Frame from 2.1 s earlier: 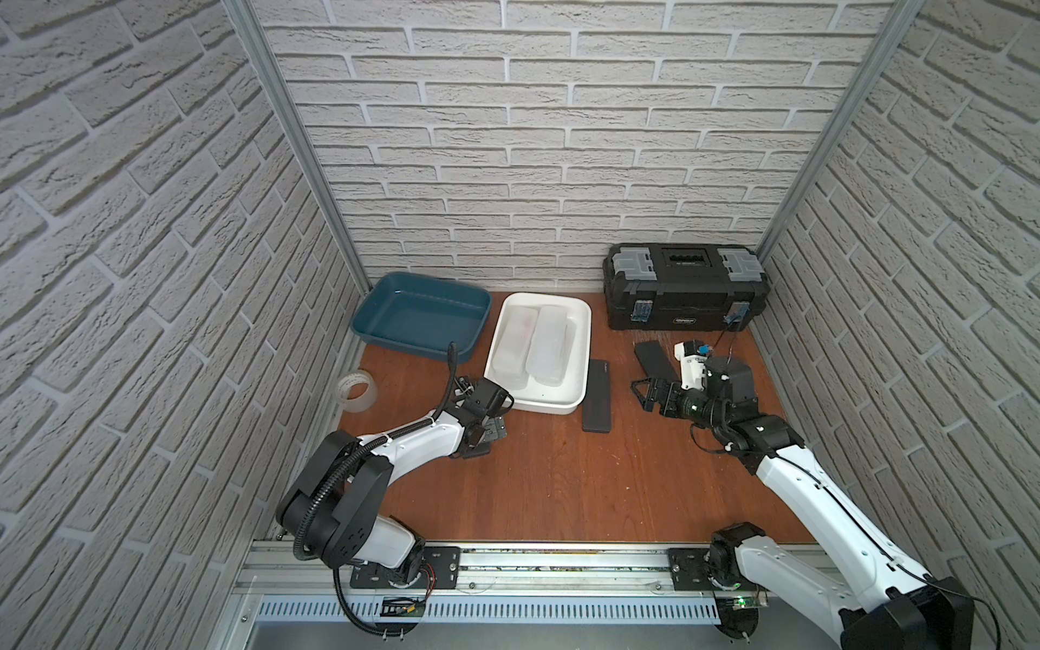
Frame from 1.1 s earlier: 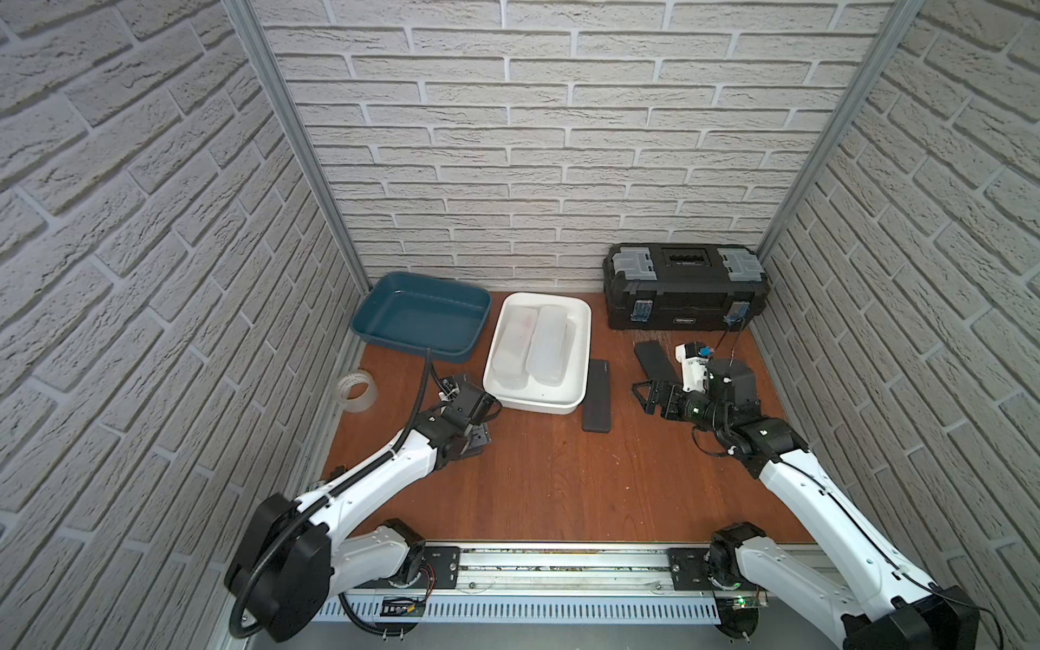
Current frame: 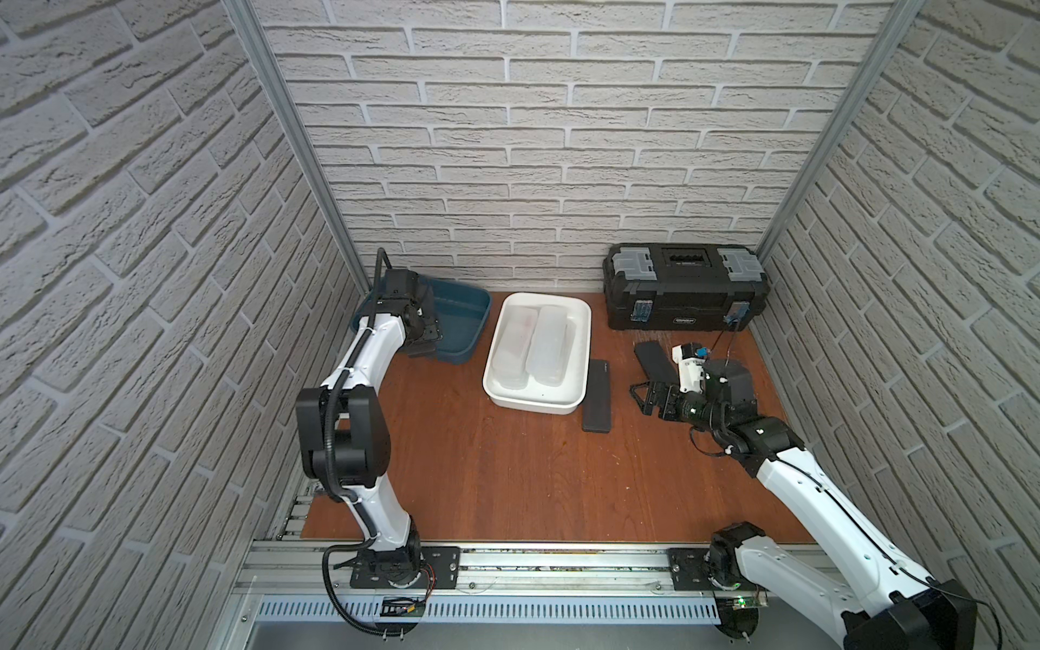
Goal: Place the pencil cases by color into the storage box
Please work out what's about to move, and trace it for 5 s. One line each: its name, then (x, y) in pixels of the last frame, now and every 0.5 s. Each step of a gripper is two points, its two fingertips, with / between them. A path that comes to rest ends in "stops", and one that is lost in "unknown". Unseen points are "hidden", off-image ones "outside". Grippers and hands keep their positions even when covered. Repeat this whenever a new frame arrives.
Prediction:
black pencil case: (419, 317) (416, 309) (408, 310) (398, 316) stops
robot's left gripper: (408, 336)/(436, 331) (407, 321)/(431, 318) (396, 317)/(420, 319) (380, 328)/(405, 330) (369, 328)/(403, 331) (390, 290)/(426, 294) (455, 306)/(495, 309) (518, 369)/(559, 380) (555, 414)/(593, 438) (558, 425)/(595, 452) (557, 426)/(594, 453)
robot's right gripper: (630, 389)/(662, 393) (626, 398)/(658, 402) (623, 401)/(654, 404) (618, 405)/(649, 408) (613, 408)/(645, 411) (609, 405)/(641, 406) (602, 391)/(638, 390) (642, 374)/(679, 384) (653, 378)/(691, 383) (651, 385)/(687, 385) (651, 387)/(687, 387)

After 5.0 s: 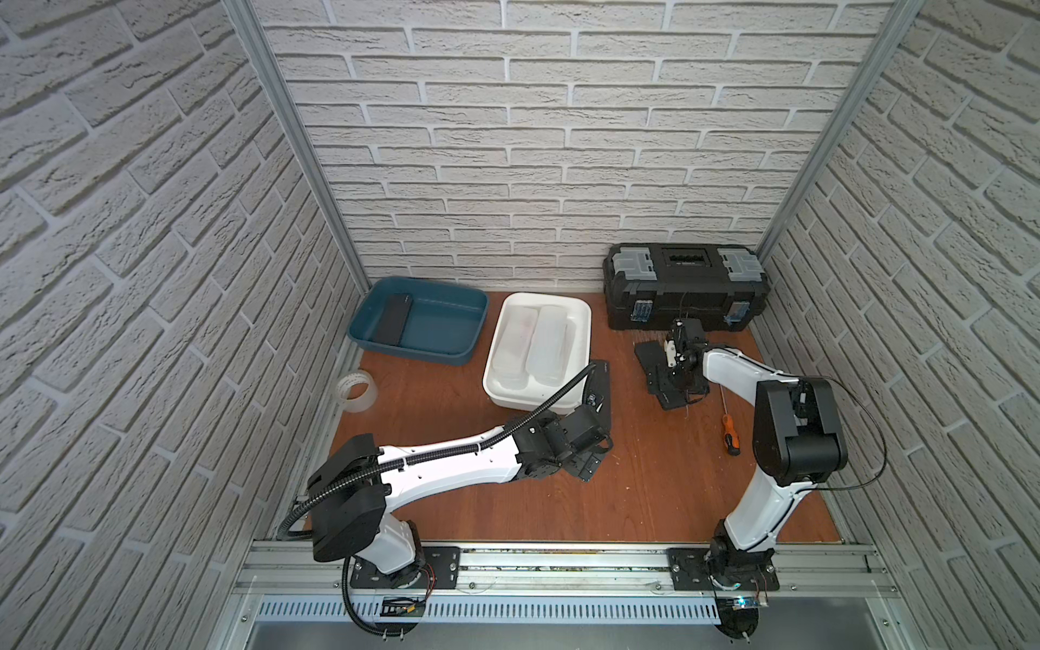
black pencil case: (660, 374) (662, 370) (665, 367) (668, 364) (617, 374) (577, 390) (561, 405) (551, 418) (546, 418) (541, 422) (538, 410)
robot's left gripper: (557, 426)/(594, 453) (561, 426)/(598, 453) (548, 417)/(586, 442) (517, 389)/(559, 404) (508, 383)/(550, 389) (472, 379)/(514, 384) (479, 388)/(517, 382) (490, 391)/(522, 384) (502, 396)/(527, 393) (482, 390)/(515, 387) (459, 392)/(496, 371)
robot's right gripper: (651, 387)/(687, 387) (654, 387)/(687, 389) (650, 392)/(676, 392) (655, 385)/(685, 385) (611, 393)/(640, 383) (581, 424)/(606, 405) (570, 440)/(592, 416) (565, 451)/(583, 423) (558, 450)/(575, 420) (561, 455)/(575, 424) (558, 440)/(574, 410)

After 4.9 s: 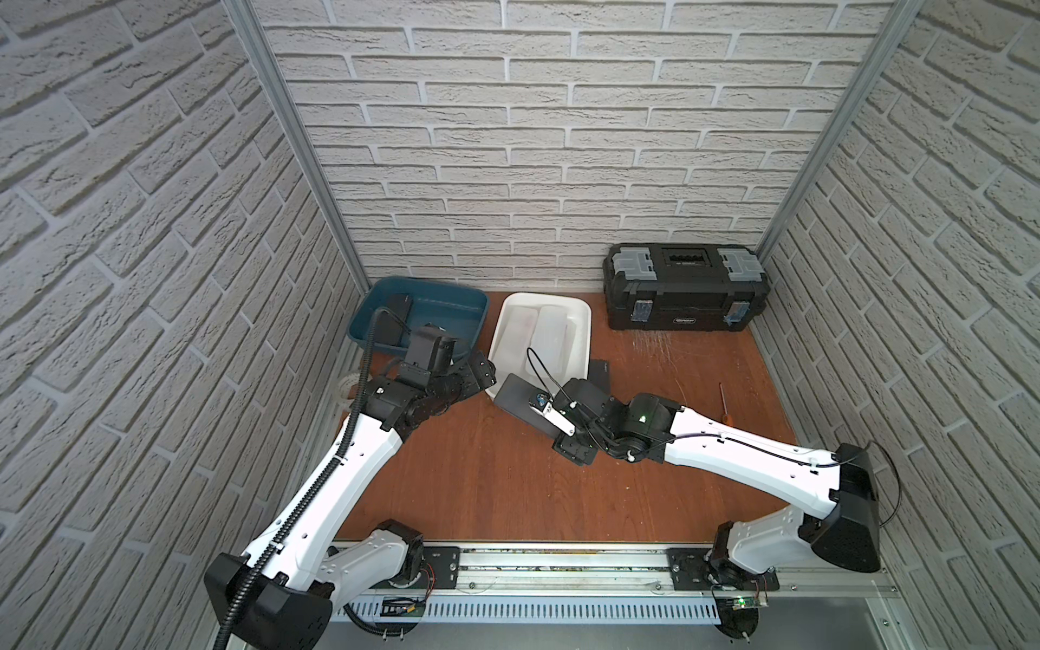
black pencil case: (538, 411) (538, 403) (536, 403) (535, 404) (535, 405) (533, 405) (531, 405) (531, 405) (527, 404) (508, 394) (489, 384)
robot's left gripper: (456, 387)/(494, 368) (465, 406)/(495, 372) (483, 398)/(510, 364) (494, 399)/(519, 368) (502, 400)/(525, 372) (503, 396)/(523, 370) (503, 394)/(522, 369) (503, 393)/(523, 367) (498, 394)/(519, 370) (485, 389)/(505, 364) (460, 385)/(477, 358)
robot's right gripper: (558, 442)/(574, 412) (558, 433)/(576, 404) (556, 434)/(574, 405) (554, 436)/(571, 407) (553, 437)/(570, 407) (552, 436)/(570, 408) (551, 436)/(569, 407) (550, 435)/(569, 406) (541, 425)/(565, 393) (550, 416)/(578, 385) (556, 416)/(585, 386)

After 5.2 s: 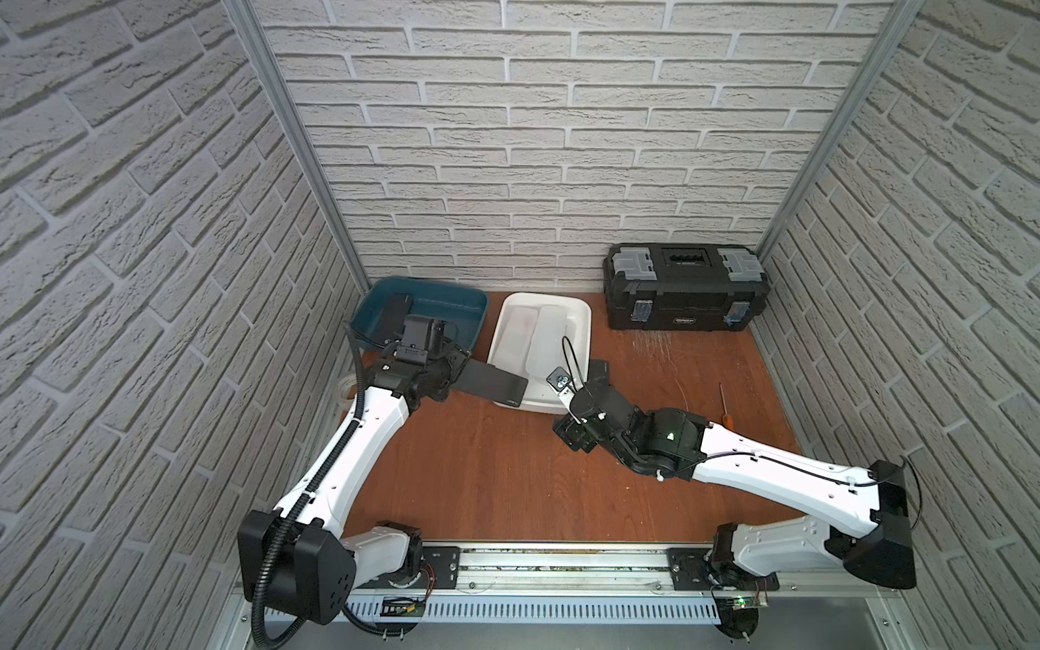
black pencil case: (483, 380) (461, 355) (440, 330) (428, 315) (434, 317) (443, 321) stops
robot's left gripper: (449, 380)/(465, 352) (419, 360)/(428, 330) (400, 340)/(404, 312) (399, 320)/(404, 294) (408, 319)/(415, 295) (419, 327)/(426, 304) (420, 325)/(427, 303) (418, 326)/(431, 298) (396, 279)/(424, 253) (440, 289)/(482, 283) (464, 352)/(507, 355)
robot's right gripper: (556, 417)/(585, 387) (558, 417)/(587, 387) (561, 415)/(590, 386) (562, 414)/(590, 386) (560, 415)/(588, 387) (563, 418)/(591, 392) (565, 422)/(593, 395) (567, 420)/(597, 393) (585, 397)/(621, 381) (601, 395)/(636, 399) (596, 411)/(630, 420)

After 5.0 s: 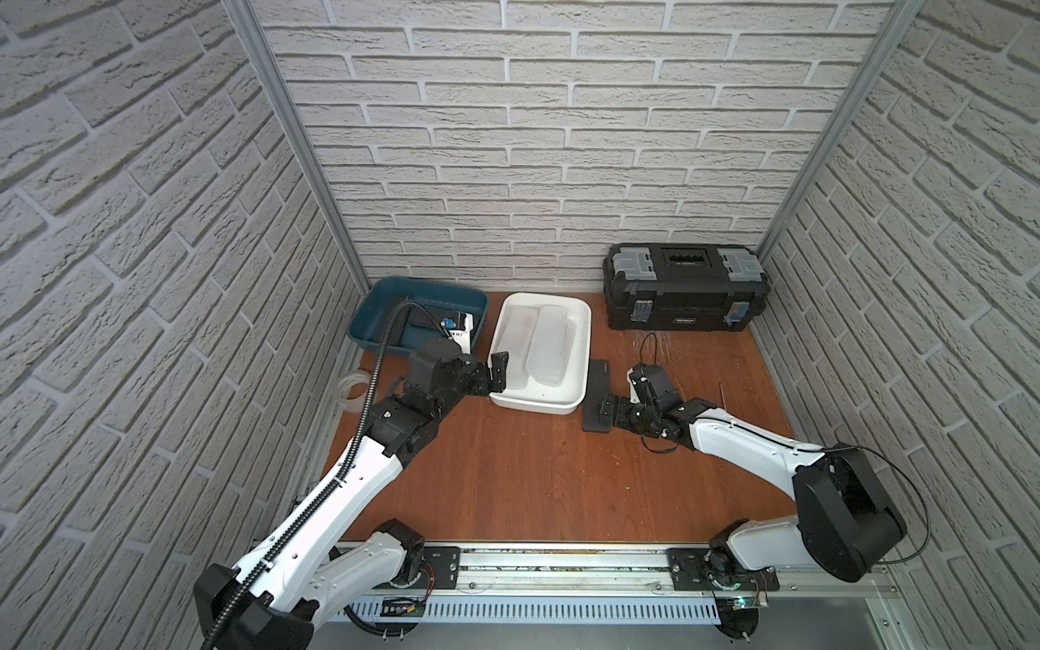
black pencil case: (596, 395) (596, 395) (596, 395) (602, 397) (611, 408) (613, 408) (613, 408) (624, 421) (567, 440) (510, 459) (477, 458)
robot's left gripper: (464, 352)/(507, 355) (466, 370)/(509, 375) (466, 375)/(509, 381) (466, 375)/(508, 380) (470, 377)/(512, 382) (474, 377)/(516, 382) (475, 378)/(516, 383) (475, 379)/(516, 384) (453, 371)/(495, 372) (390, 395)/(430, 373) (376, 418)/(409, 385)
robot's right gripper: (596, 411)/(630, 420) (587, 415)/(623, 422) (579, 411)/(616, 415) (590, 419)/(624, 422) (608, 437)/(636, 434) (597, 417)/(635, 409) (601, 425)/(634, 416) (614, 440)/(640, 434) (603, 437)/(631, 424) (515, 476)/(535, 450) (486, 480)/(502, 452)

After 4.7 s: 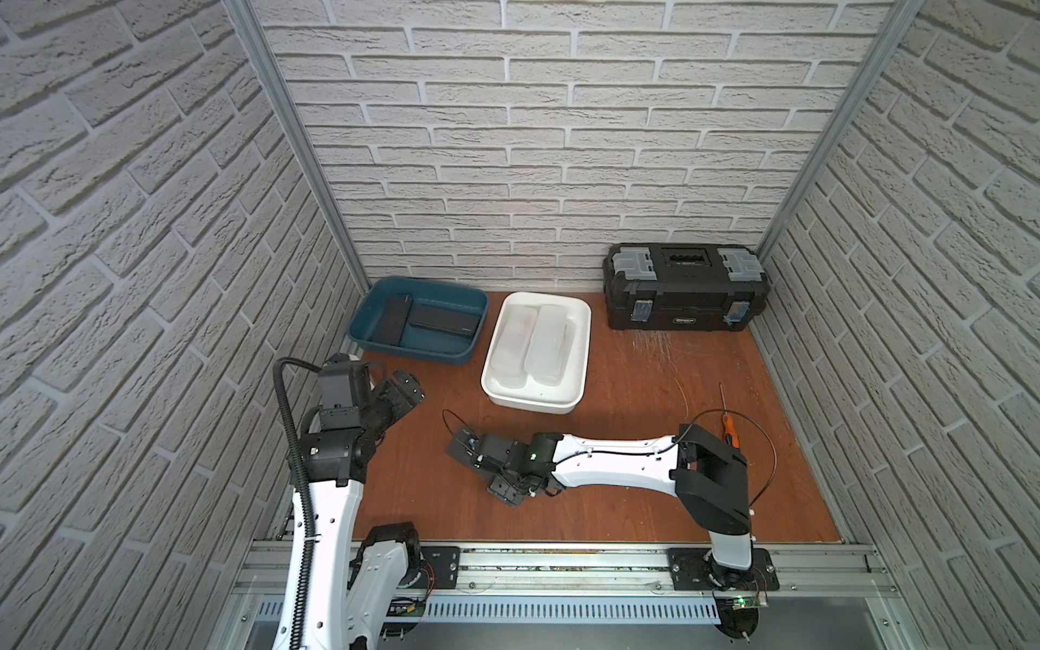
black pencil case: (488, 466) (469, 453) (458, 437) (452, 427) stops
robot's left gripper: (379, 408)/(416, 379) (375, 422)/(408, 388) (360, 428)/(394, 391) (357, 432)/(392, 394) (351, 434)/(389, 396) (382, 469)/(420, 434) (422, 468)/(461, 442) (442, 457)/(477, 431) (441, 458)/(474, 433) (446, 455)/(476, 434) (449, 453)/(474, 436)
robot's right gripper: (499, 486)/(515, 458) (470, 472)/(488, 447) (459, 454)/(482, 437) (440, 446)/(471, 431) (456, 450)/(489, 433) (503, 433)/(536, 411) (535, 436)/(566, 413) (543, 433)/(574, 409) (548, 435)/(580, 412) stops

